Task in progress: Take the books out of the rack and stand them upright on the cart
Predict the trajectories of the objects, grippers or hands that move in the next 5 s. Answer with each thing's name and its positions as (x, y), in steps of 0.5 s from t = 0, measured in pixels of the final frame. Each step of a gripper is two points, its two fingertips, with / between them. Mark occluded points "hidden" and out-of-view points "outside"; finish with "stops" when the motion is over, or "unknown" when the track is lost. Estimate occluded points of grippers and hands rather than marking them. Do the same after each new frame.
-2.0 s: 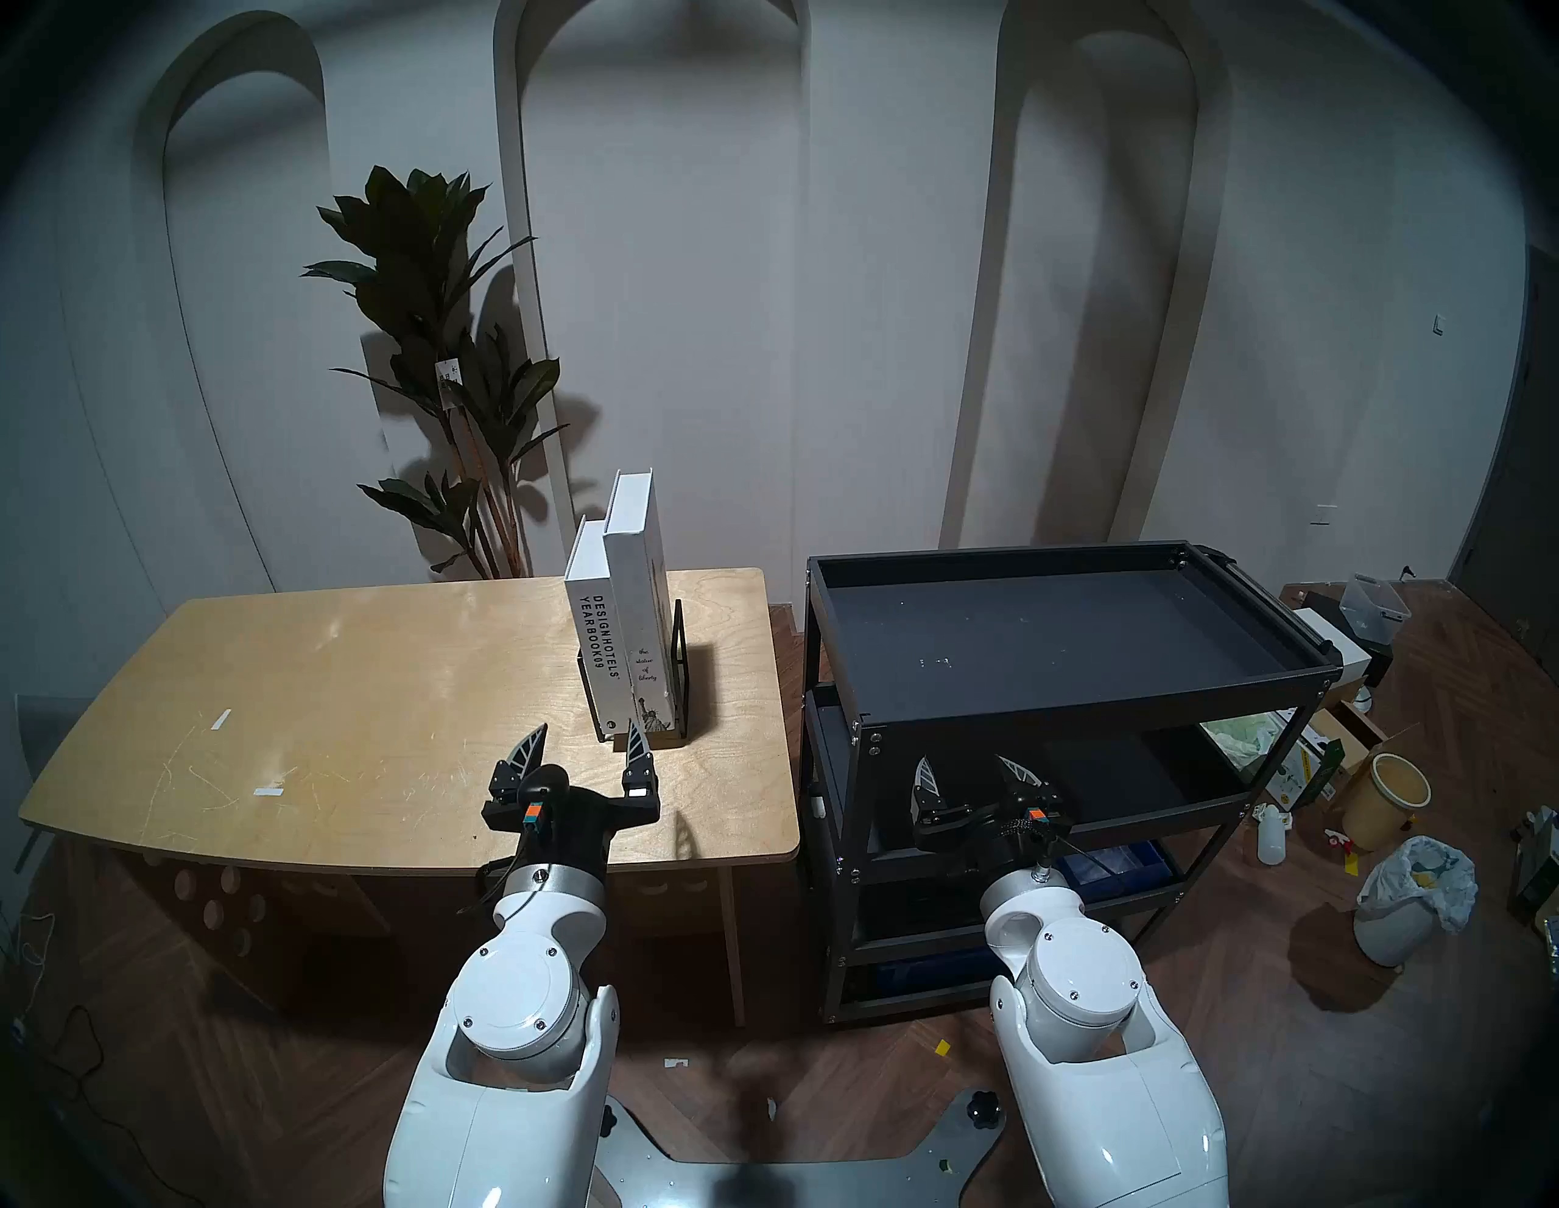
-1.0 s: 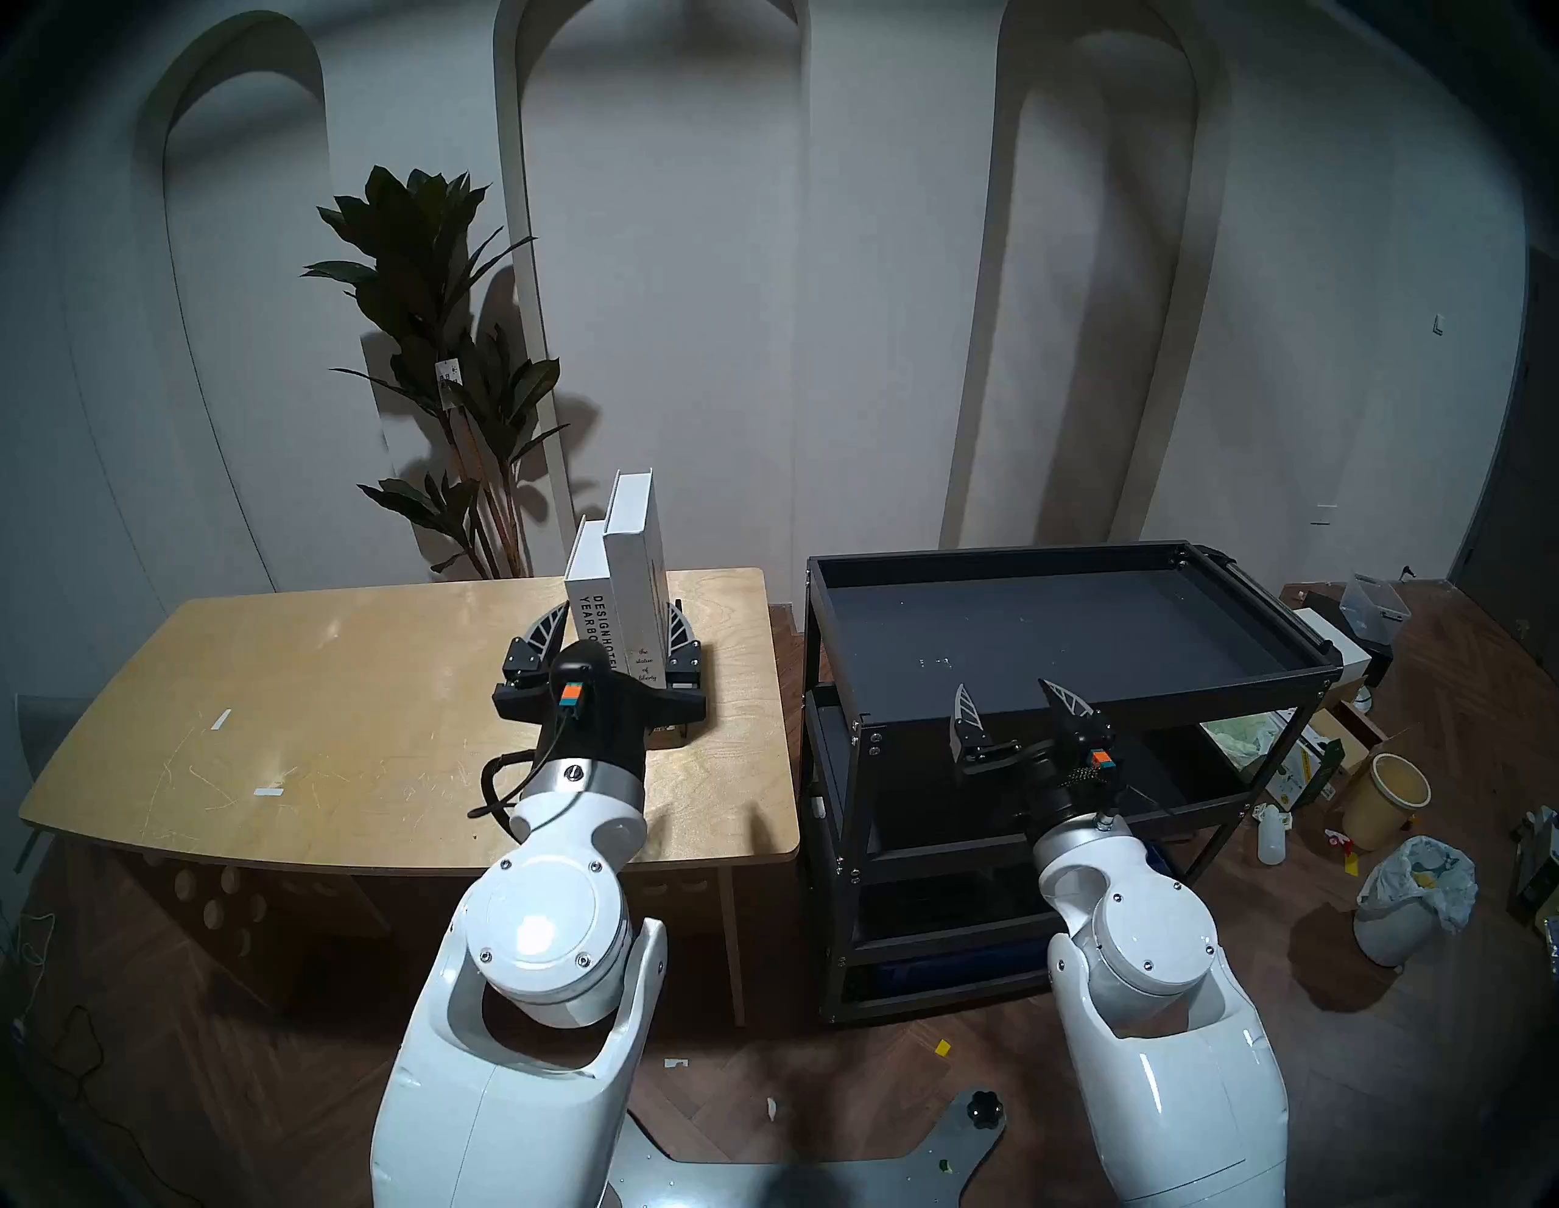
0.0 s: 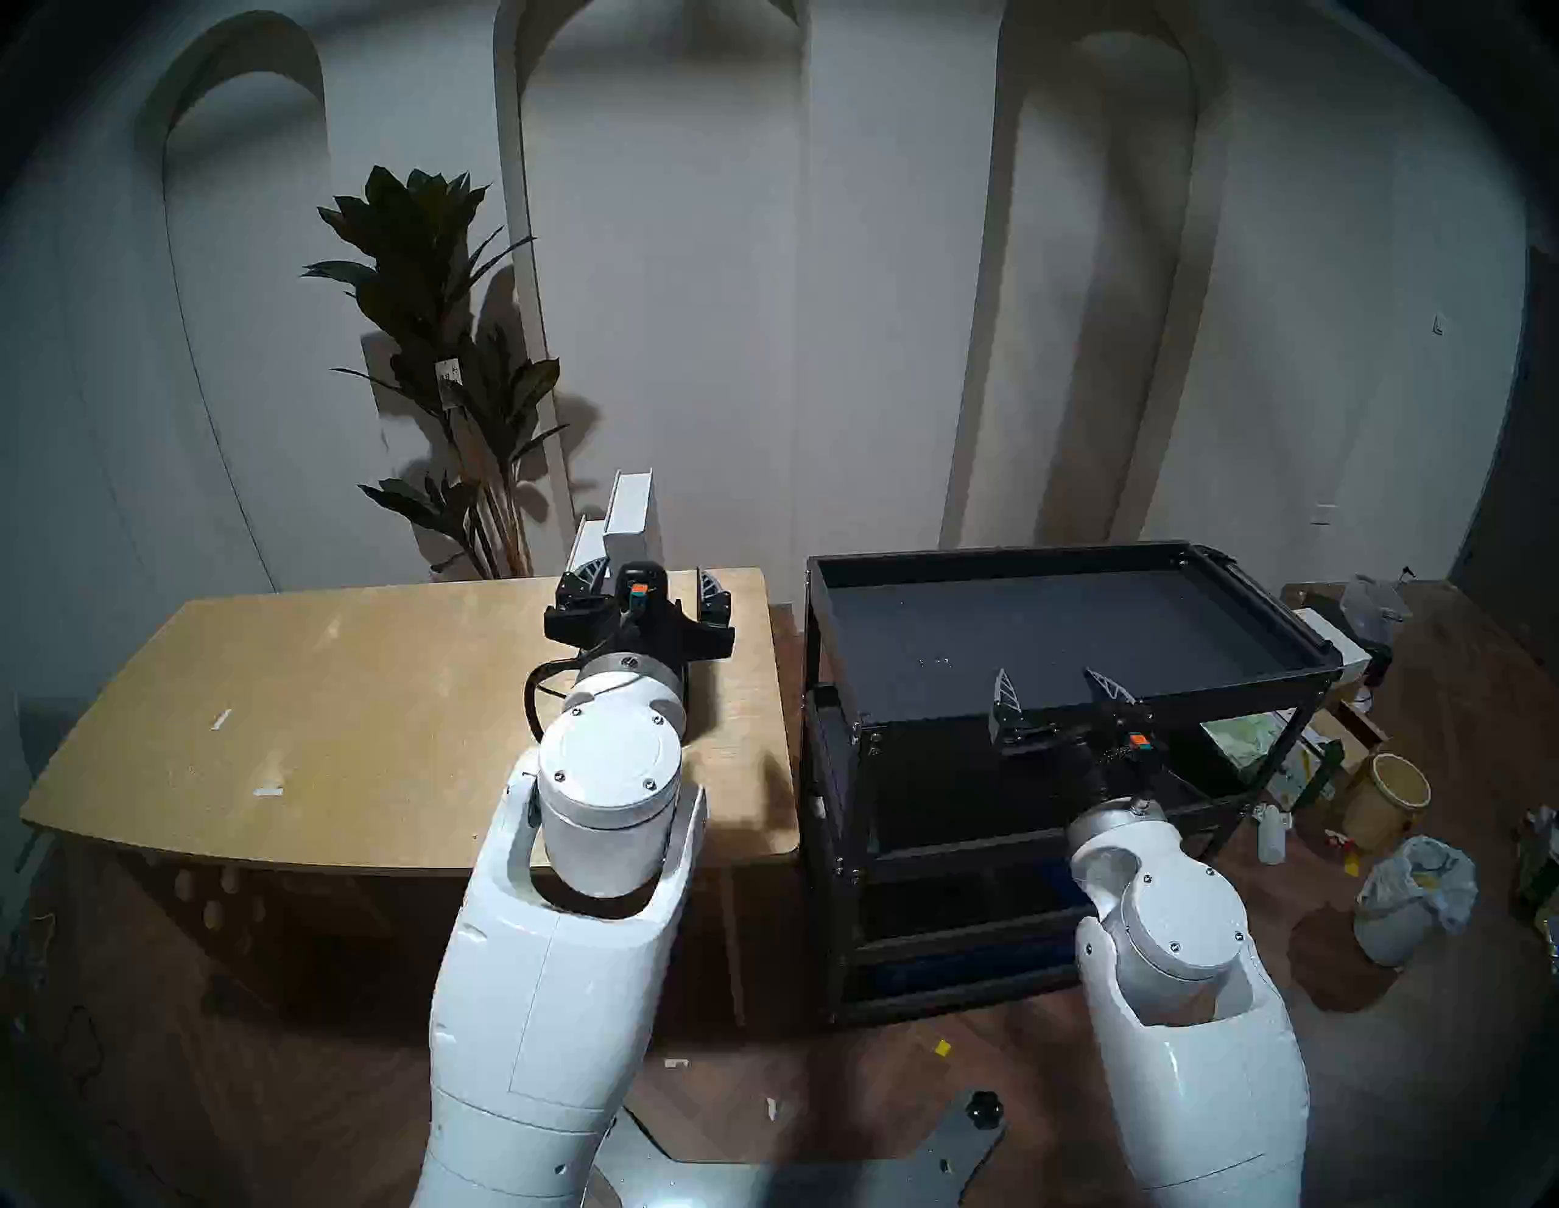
tall white book: (641, 602) (641, 602) (641, 602) (641, 596) (643, 566) (645, 536) (646, 519) hidden (896, 465) hidden hidden
robot's left gripper: (604, 561)/(690, 572) (583, 549)/(664, 556) (590, 539)/(667, 542) (594, 531)/(668, 531) (607, 518)/(646, 516) (614, 496)/(651, 495) (617, 415)/(657, 414) (712, 334)/(756, 337) (861, 363)/(901, 373) (877, 384)/(915, 394) (876, 386)/(913, 394)
robot's right gripper: (1071, 668)/(994, 670) (1085, 672)/(1008, 671) (1095, 680)/(1017, 678) (1105, 684)/(1027, 681) (1104, 683)/(1026, 680) (1093, 680)/(1015, 679) (1074, 677)/(996, 677) (1034, 648)/(955, 656) (996, 614)/(914, 625) (979, 593)/(898, 596) (951, 583)/(878, 573)

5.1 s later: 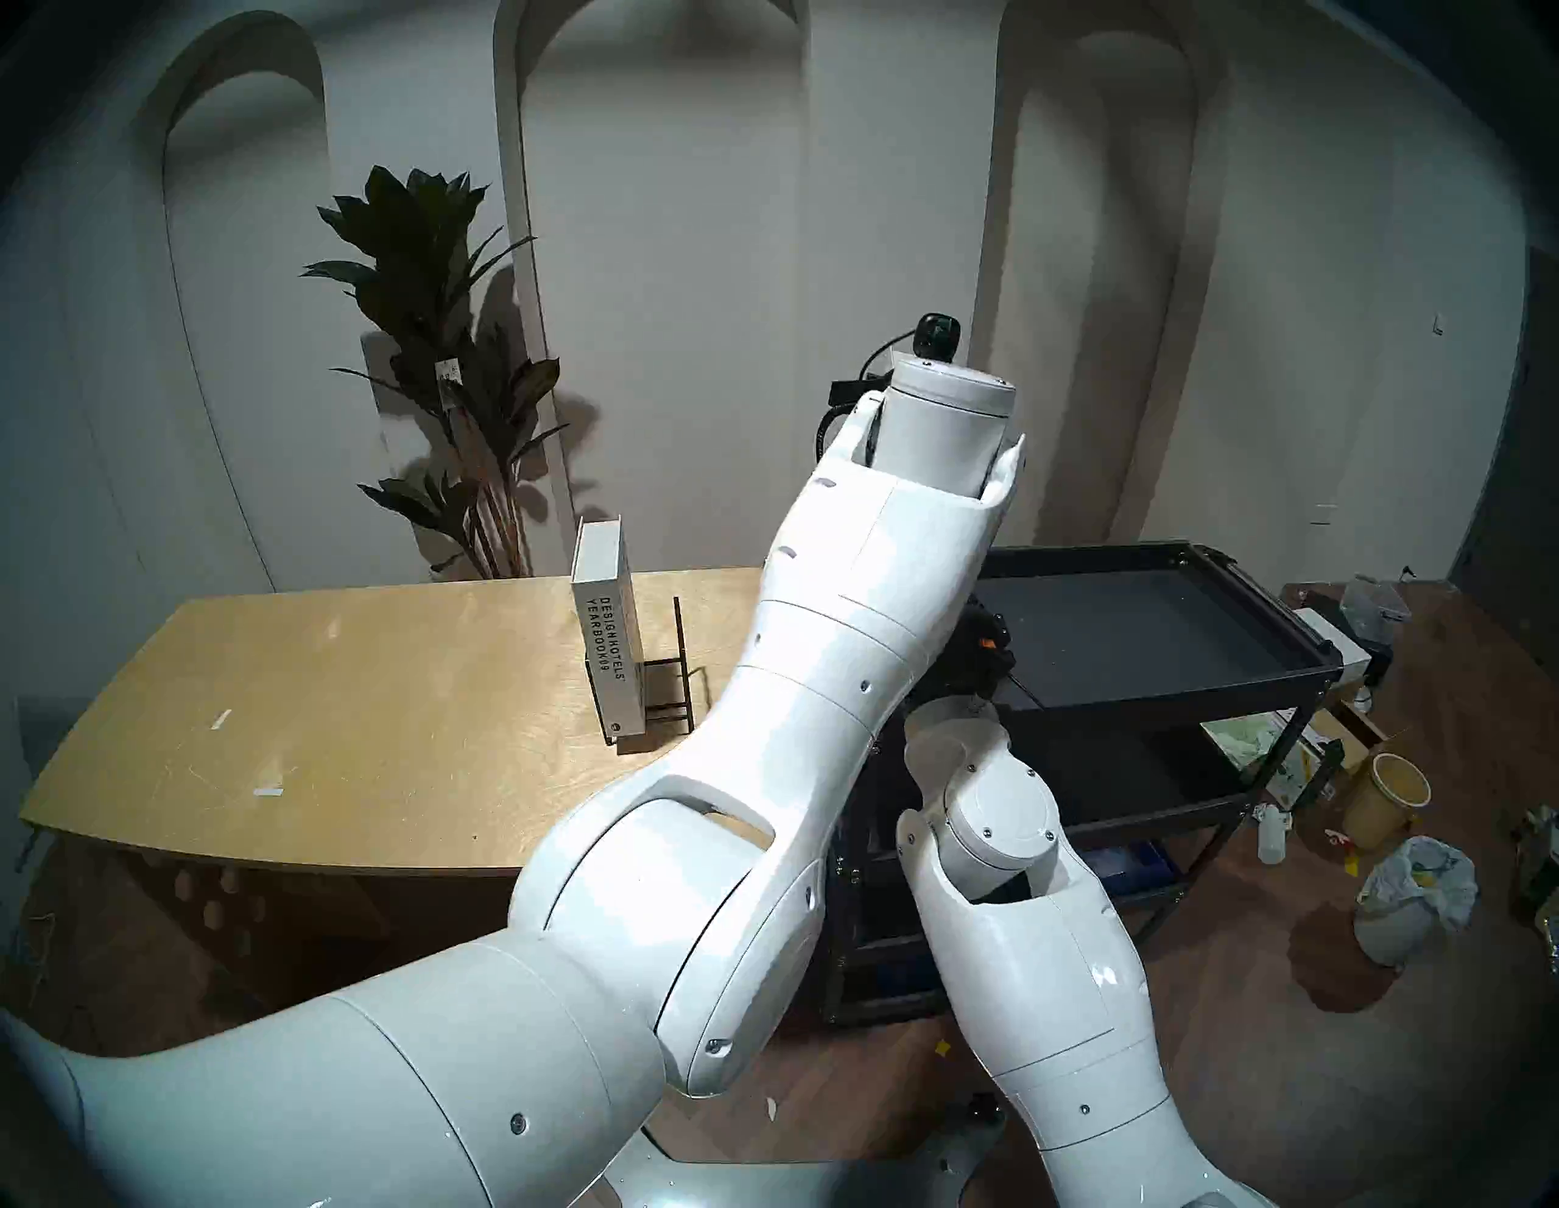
tall white book: hidden hidden (894, 489) (906, 492) (914, 492) (928, 490) (952, 484) (977, 478) (1005, 476) (1038, 477) (1006, 514)
robot's left gripper: (879, 386)/(915, 394) (888, 375)/(924, 383) (886, 401)/(921, 408) (923, 391)/(958, 402) (934, 406)/(969, 419) (932, 415)/(967, 427) (931, 410)/(968, 421) (985, 273)/(1074, 295) (838, 74)/(944, 68) (708, 270)/(794, 260) (696, 366)/(778, 358)
robot's right gripper: (942, 581)/(870, 569) (912, 560)/(843, 542) (910, 529)/(843, 507) (914, 516)/(848, 492) (924, 515)/(861, 487) (930, 514)/(868, 484) (920, 504)/(888, 487) (933, 501)/(903, 486) (998, 464)/(966, 453) (1039, 466)/(1008, 460) (1008, 500)/(979, 498)

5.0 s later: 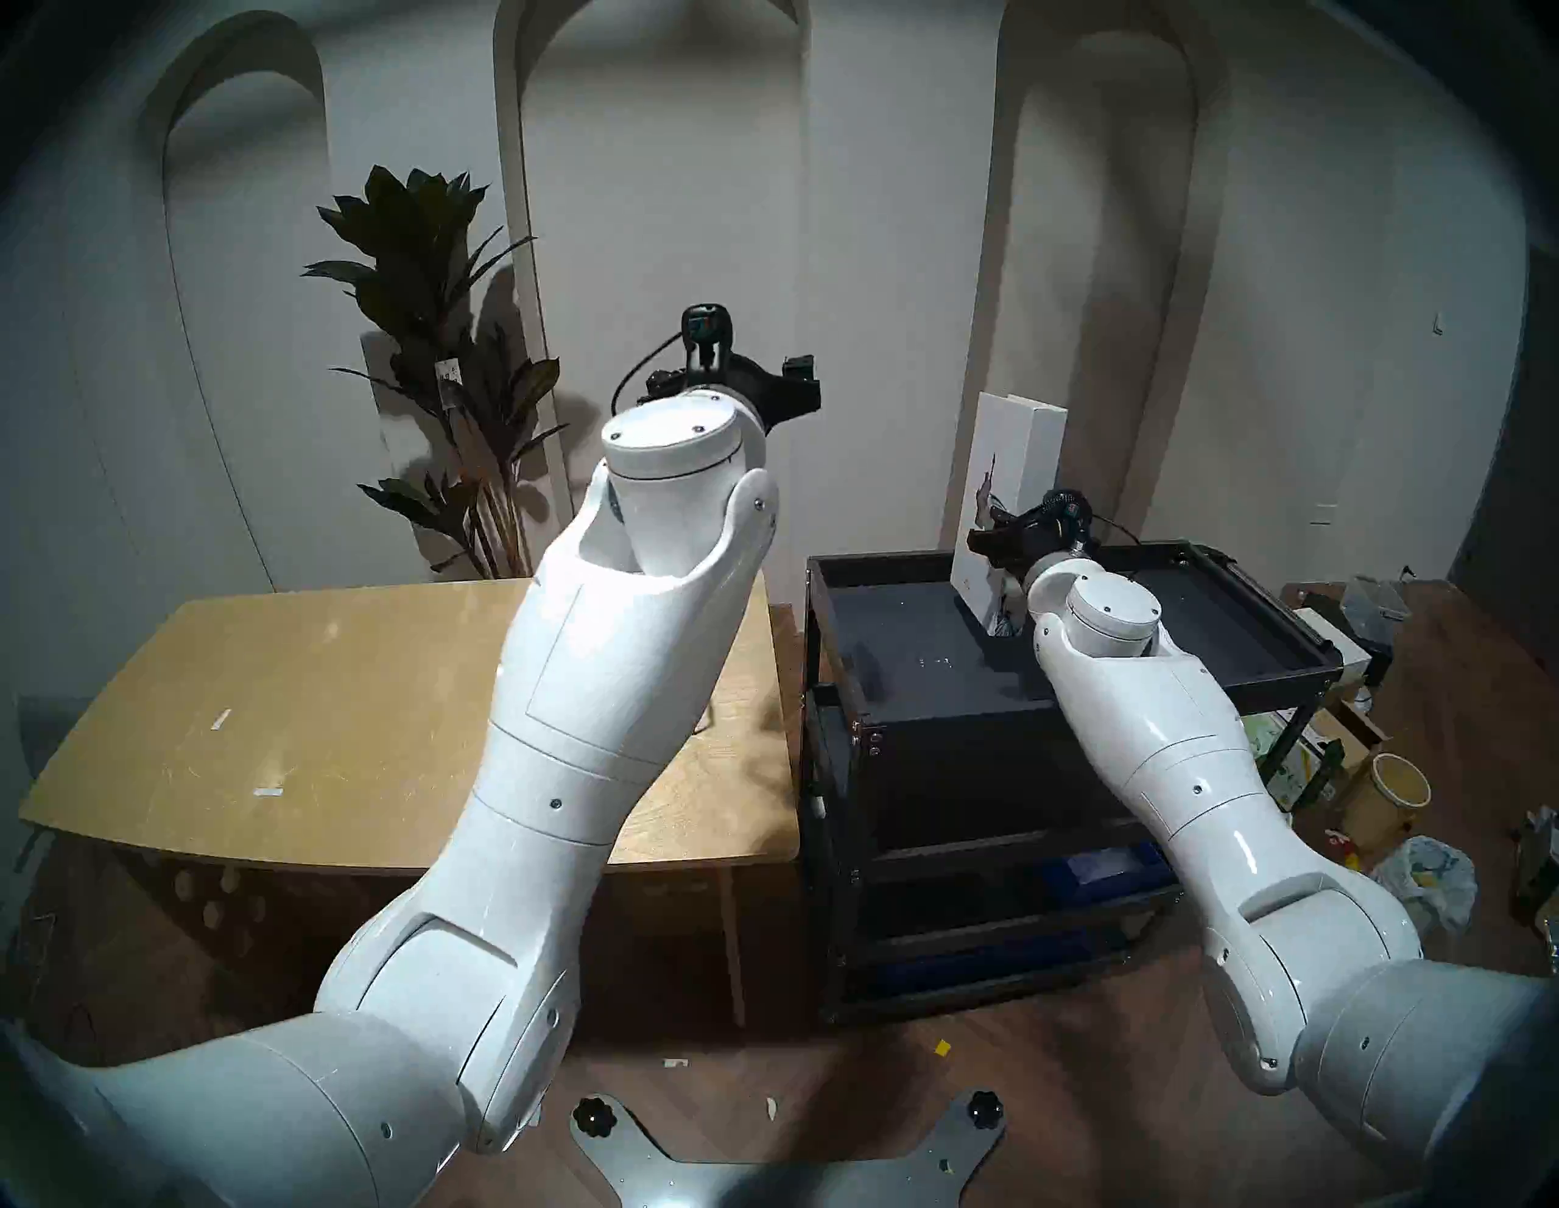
tall white book: (1006, 514) (999, 529) (992, 544) stops
robot's left gripper: (696, 366)/(778, 358) (712, 404)/(795, 400) (709, 411)/(792, 410) (705, 413)/(787, 414) (707, 413)/(789, 415) (711, 421)/(793, 421) stops
robot's right gripper: (1008, 500)/(979, 498) (995, 532)/(970, 532) (989, 540)/(967, 544) (990, 548)/(966, 551) (1006, 541)/(980, 540) (993, 536)/(967, 536) (1003, 546)/(977, 545) (1005, 547)/(979, 547) (1009, 562)/(971, 561) (1020, 554)/(966, 551) (1042, 543)/(985, 539)

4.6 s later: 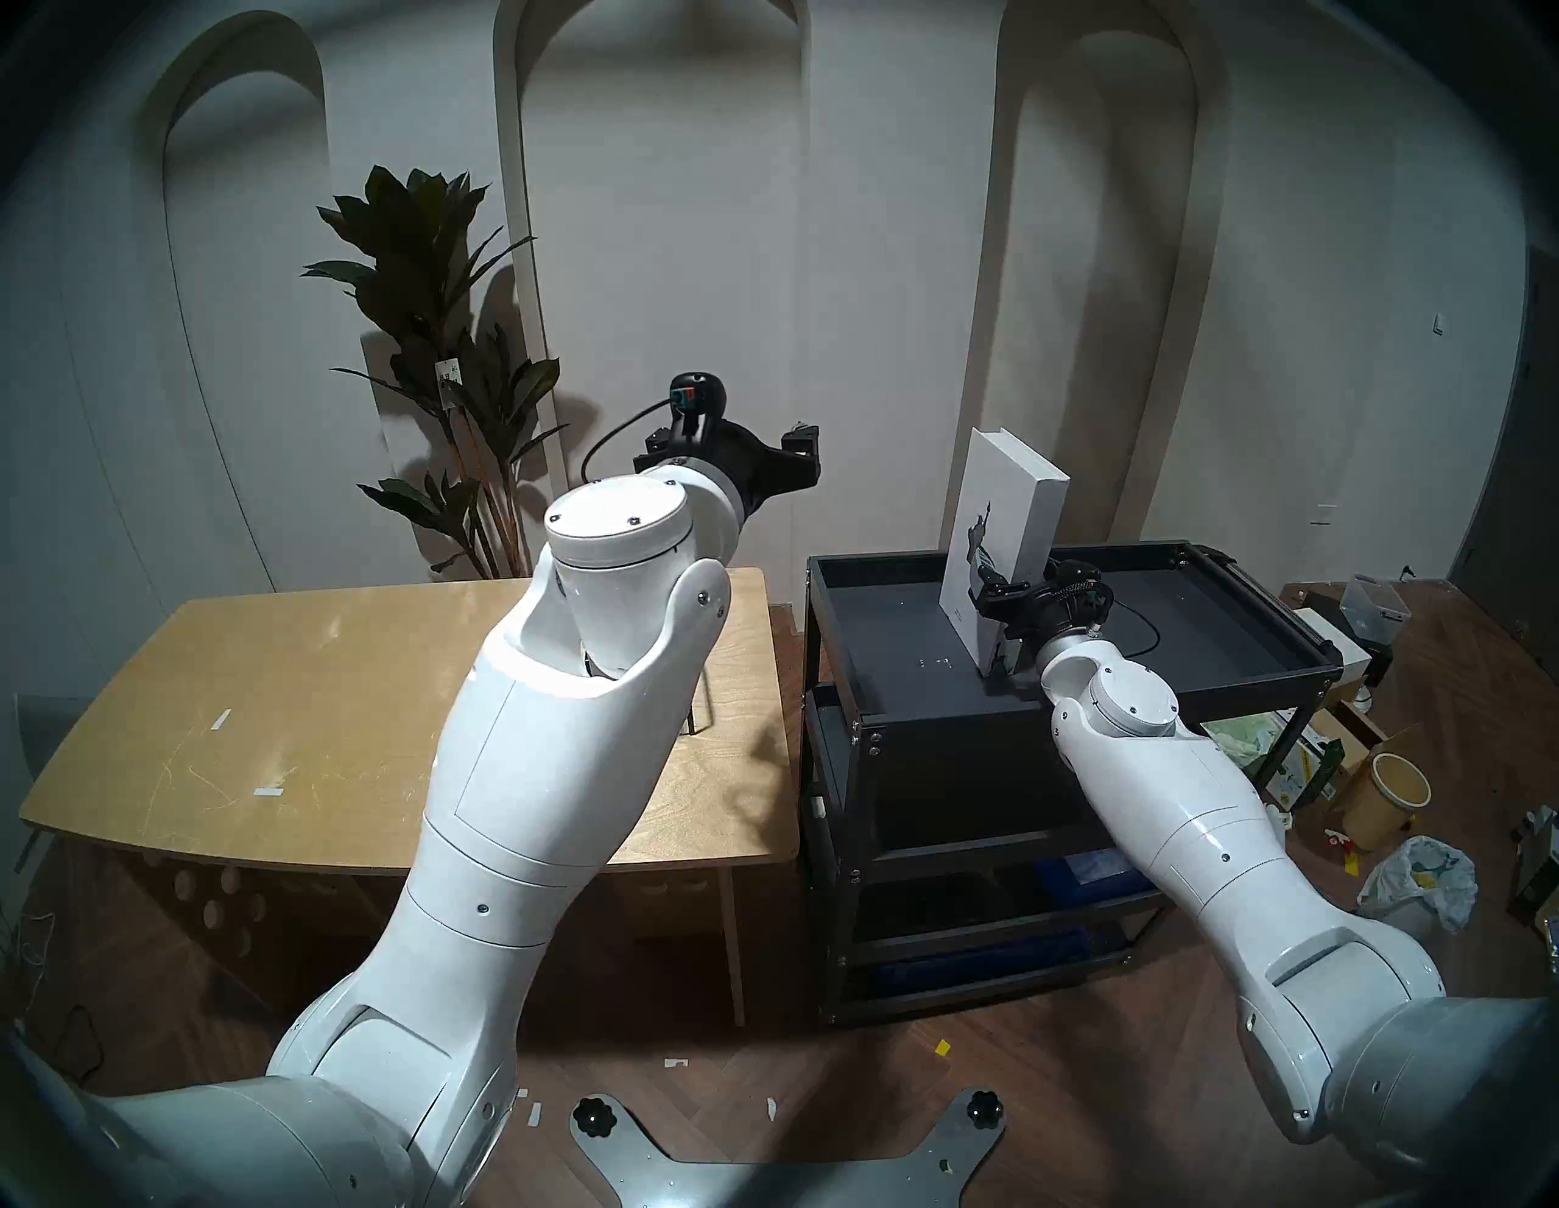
short white book with black lettering: hidden hidden hidden hidden (609, 628) (609, 628) (607, 628) (607, 628) (607, 628) (602, 628) (616, 572)
robot's left gripper: (709, 425)/(792, 424) (707, 431)/(789, 428) (663, 438)/(746, 436) (625, 481)/(710, 481) (567, 558)/(652, 559) (526, 599)/(607, 594) (541, 589)/(618, 572) (562, 604)/(634, 592) (545, 578)/(616, 566) (566, 562)/(605, 555) (573, 542)/(611, 537)
robot's right gripper: (1022, 551)/(967, 548) (1048, 542)/(990, 537) (1068, 557)/(1009, 550) (1095, 572)/(1034, 562) (1109, 588)/(1046, 577) (1117, 625)/(1050, 612) (1139, 655)/(1064, 641) (1143, 670)/(1065, 655) (1134, 667)/(1057, 653) (1125, 665)/(1047, 651) (1101, 663)/(1021, 660)

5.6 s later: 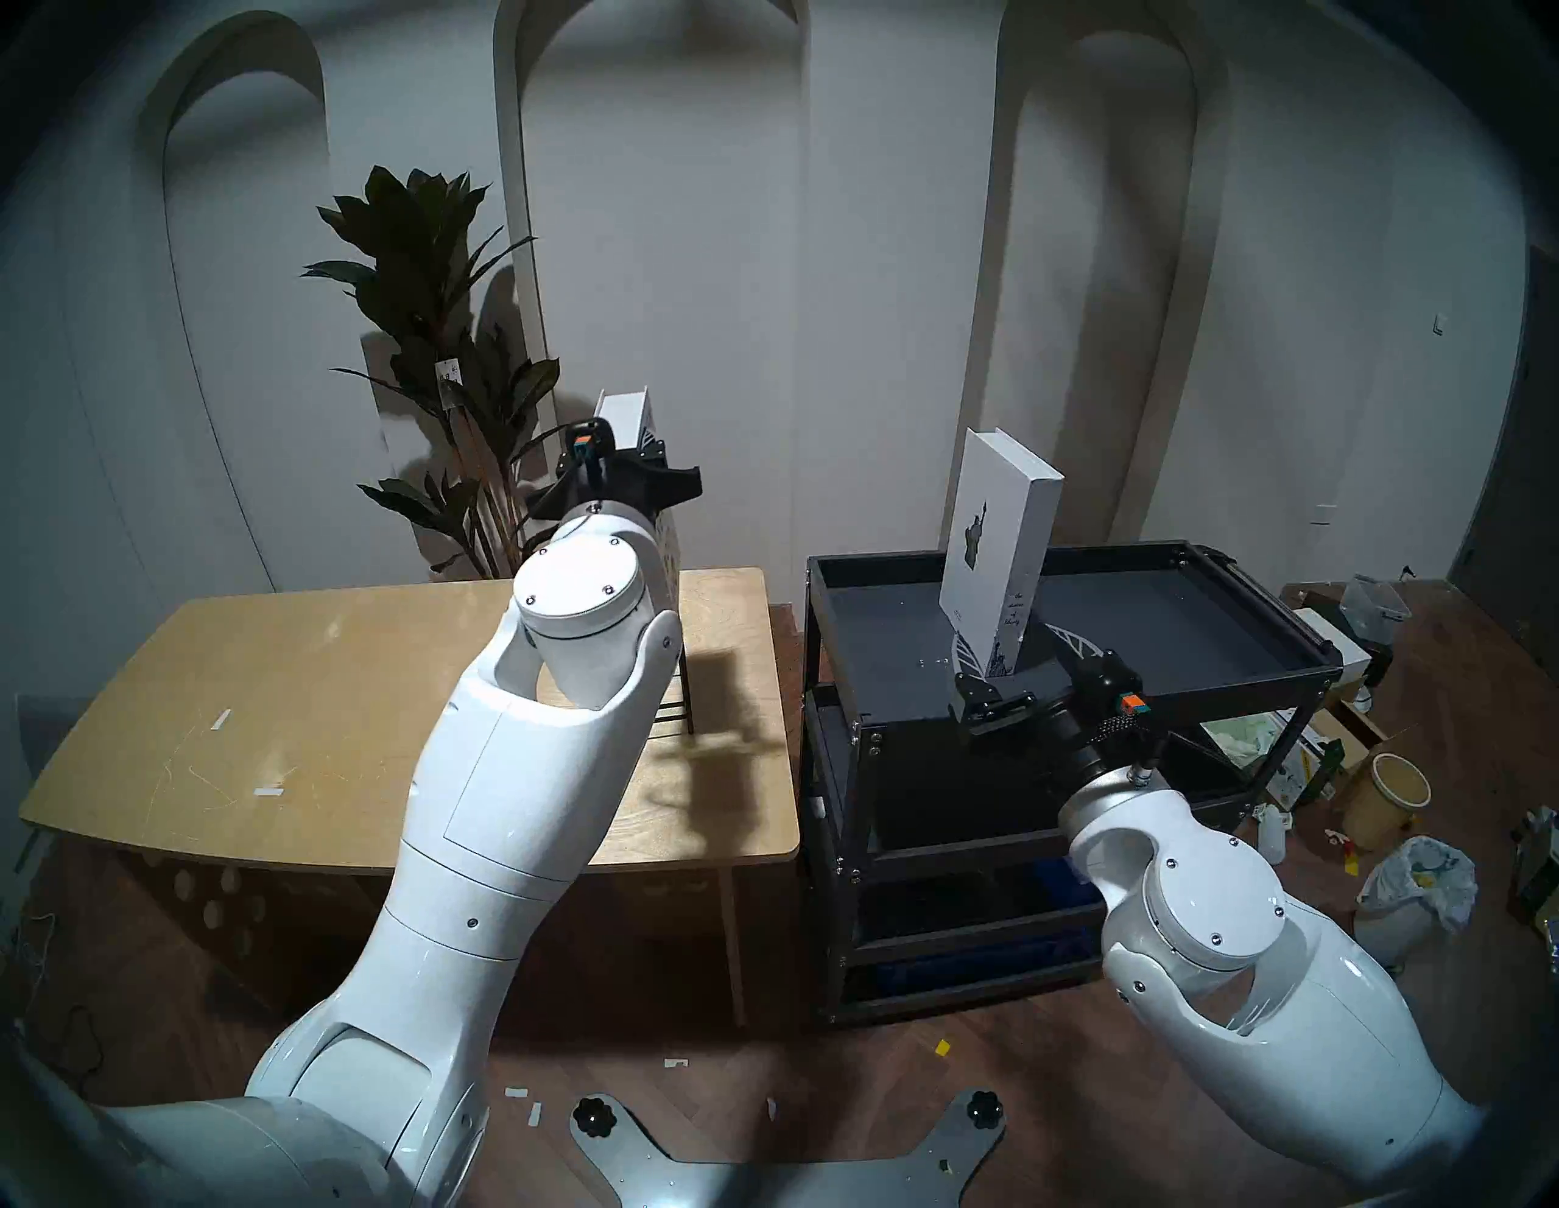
short white book with black lettering: (633, 504) (717, 490) (782, 488) (816, 472) (819, 456) (822, 463) (825, 478) (828, 477) (826, 477) (820, 485) (811, 487)
robot's left gripper: (594, 437)/(637, 431) (691, 415)/(735, 416) (757, 407)/(800, 410) (795, 382)/(838, 385) (795, 368)/(838, 371) (806, 382)/(848, 383) (811, 425)/(850, 431) (820, 410)/(859, 419) (820, 409)/(858, 417) (808, 427)/(845, 435) (803, 408)/(867, 418)
robot's right gripper: (1025, 625)/(946, 638) (962, 610)/(887, 627) (896, 588)/(822, 603) (854, 566)/(782, 576) (840, 541)/(769, 548) (826, 517)/(756, 521) (831, 521)/(763, 519) (837, 508)/(770, 497) (845, 505)/(781, 487) (824, 503)/(788, 491) (819, 498)/(786, 488)

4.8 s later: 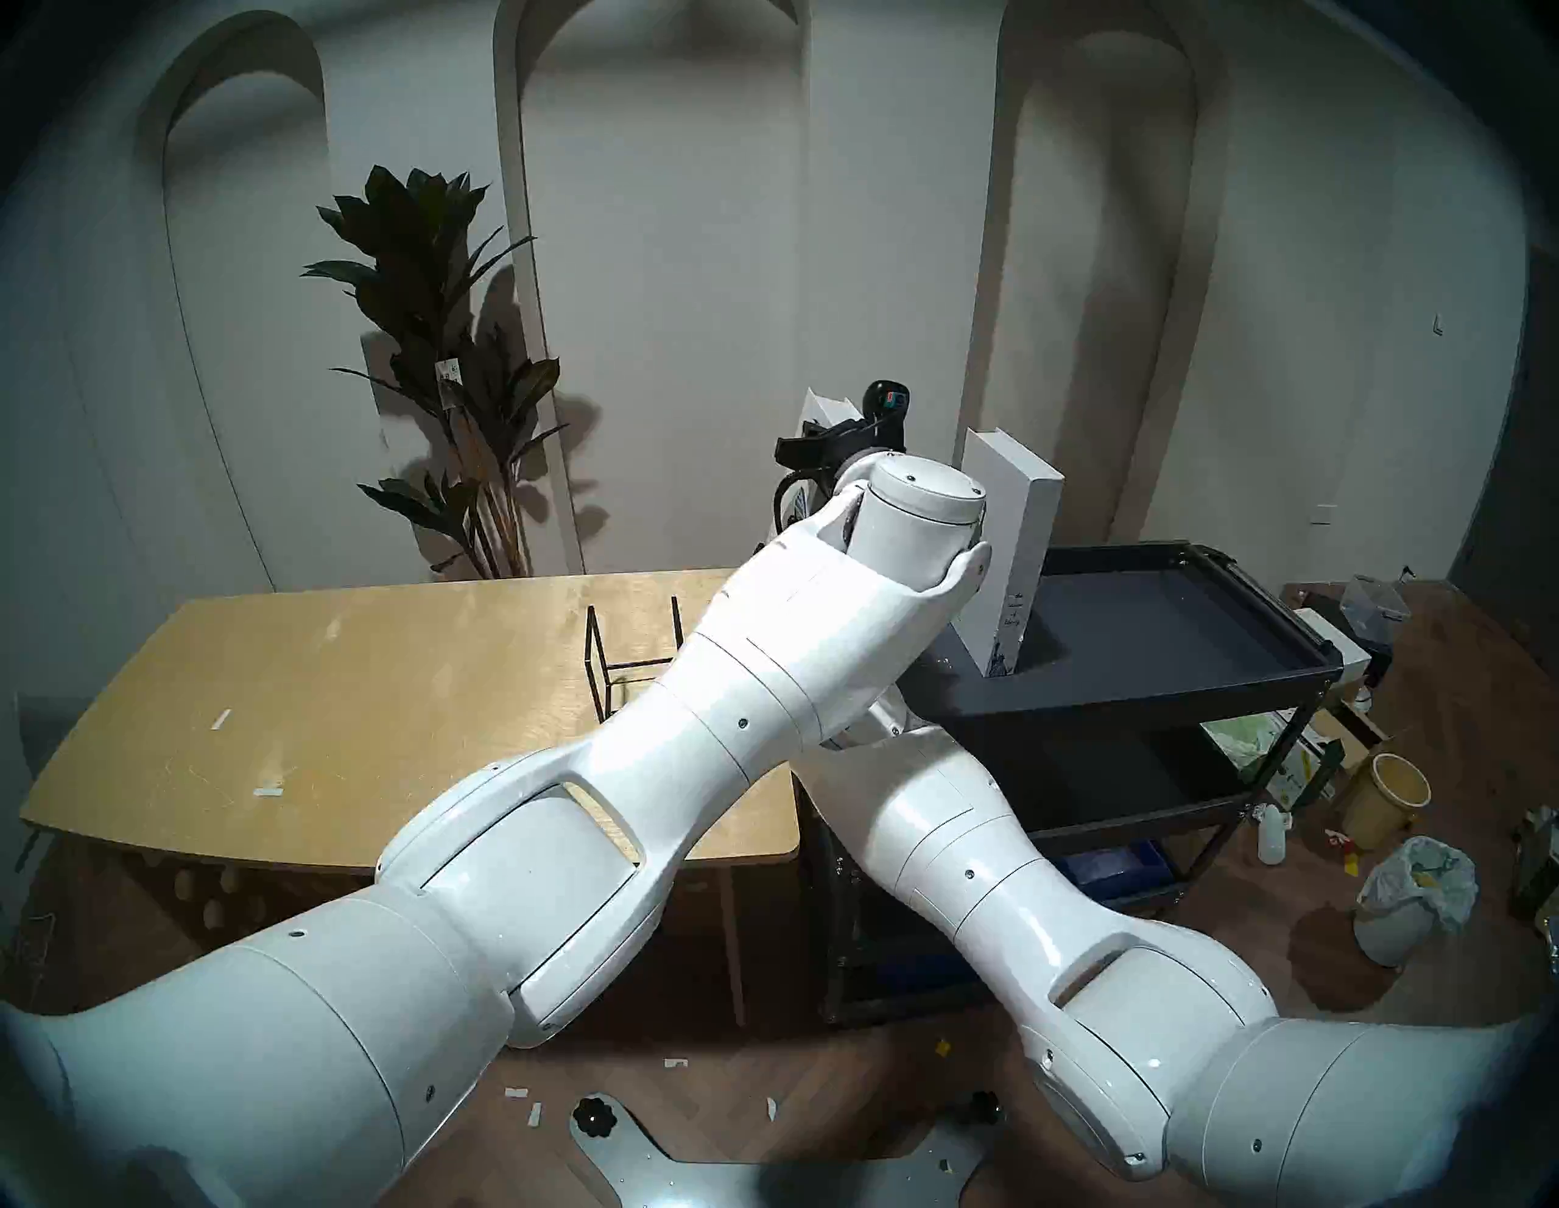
short white book with black lettering: (816, 489) (804, 482) hidden (845, 482) (862, 492) (869, 531) (879, 569) (898, 574) stops
robot's left gripper: (811, 426)/(848, 433) (847, 329)/(930, 336) (736, 115)/(839, 90) (457, 248)/(538, 204) (300, 445)/(365, 393) (275, 541)/(338, 488) (295, 546)/(374, 505) (297, 555)/(382, 520) (293, 581)/(378, 547) stops
robot's right gripper: (824, 501)/(790, 492) (810, 488)/(777, 477) (814, 480)/(780, 470) (854, 471)/(820, 463) (862, 467)/(827, 467) (870, 503)/(838, 510) (884, 557)/(853, 562) (904, 571)/(875, 573) (894, 574)/(865, 576) (893, 578)/(863, 580) (904, 586)/(875, 587)

